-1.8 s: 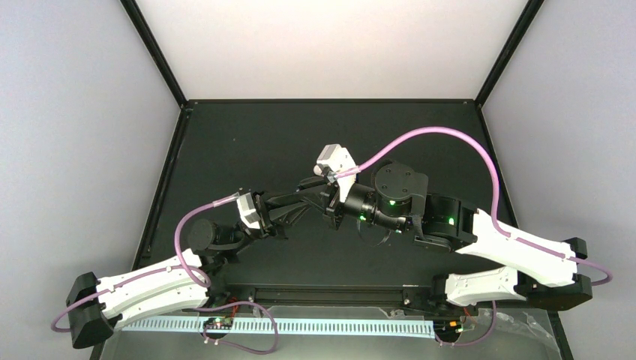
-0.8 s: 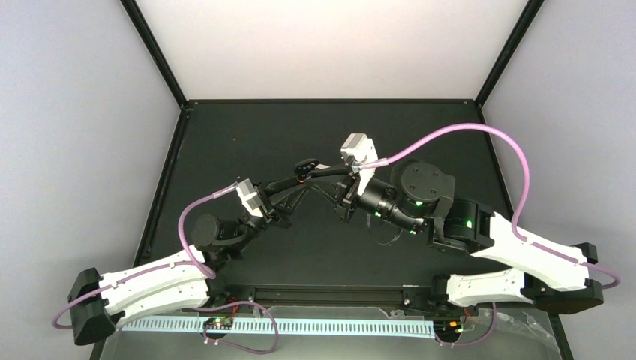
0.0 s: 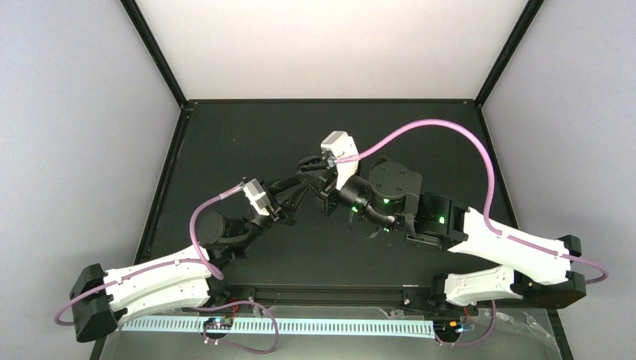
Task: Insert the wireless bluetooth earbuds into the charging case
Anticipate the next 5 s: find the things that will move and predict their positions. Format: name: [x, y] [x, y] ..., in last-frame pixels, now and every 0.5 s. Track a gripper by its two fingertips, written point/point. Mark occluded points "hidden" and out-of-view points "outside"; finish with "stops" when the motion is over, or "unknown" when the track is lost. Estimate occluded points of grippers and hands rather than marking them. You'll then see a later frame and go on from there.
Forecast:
right gripper: [299, 169]/[299, 175] [297, 169]/[297, 175] [296, 169]/[296, 175] [296, 169]/[296, 175] [295, 169]/[295, 175] [296, 169]/[295, 176] [295, 169]/[293, 178] [297, 171]/[293, 180] [319, 164]/[313, 172] [312, 161]/[309, 166] [303, 163]/[301, 168]

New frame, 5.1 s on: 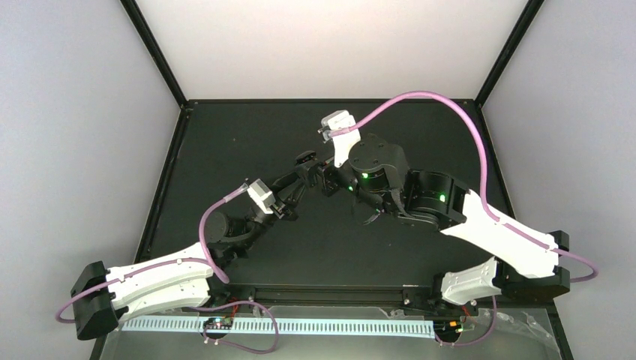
right gripper: [301, 164]/[298, 169] [296, 161]/[294, 166] [295, 161]/[293, 166] [298, 162]/[296, 167] [305, 163]/[303, 168] [315, 163]/[313, 168] [317, 163]/[315, 168] [312, 162]/[310, 167] [310, 164]/[308, 169] [315, 167]/[312, 174] [309, 168]/[305, 175]

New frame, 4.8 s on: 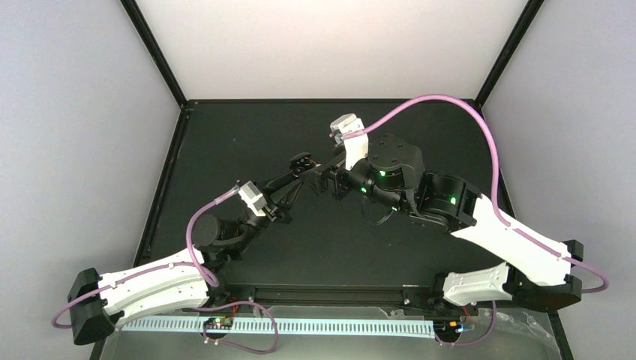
black charging case: [302, 164] [302, 164] [301, 164] [309, 197] [326, 215] [335, 214] [317, 212] [307, 229] [308, 233] stops
left gripper: [300, 171]/[305, 178] [300, 171]/[306, 178] [299, 171]/[305, 178] [307, 199]/[311, 209] [323, 214]/[324, 226] [331, 212]/[332, 225] [313, 210]/[314, 224] [301, 226]/[302, 238] [302, 230]/[303, 243] stops
right gripper: [310, 169]/[306, 176] [308, 167]/[304, 173] [313, 166]/[309, 172] [337, 180]/[330, 185] [351, 176]/[338, 183] [370, 169]/[345, 187] [369, 169]/[345, 192] [347, 176]/[331, 204] [339, 178]/[324, 208] [333, 179]/[320, 211] [332, 179]/[319, 213]

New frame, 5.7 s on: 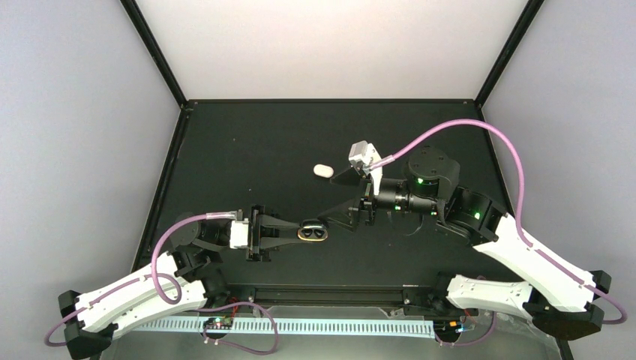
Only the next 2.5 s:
black charging case: [313, 231] [314, 225] [315, 220] [319, 216] [324, 212] [329, 209]
left gripper: [308, 227]/[308, 240] [311, 221]/[311, 234] [313, 215]/[313, 228] [318, 211]/[318, 224] [324, 208]/[324, 220] [330, 204]/[330, 216]
right gripper: [330, 180]/[318, 215] [348, 171]/[329, 202] [366, 162]/[340, 189] [368, 173]/[347, 193] [367, 189]/[354, 201] [365, 205]/[361, 210]

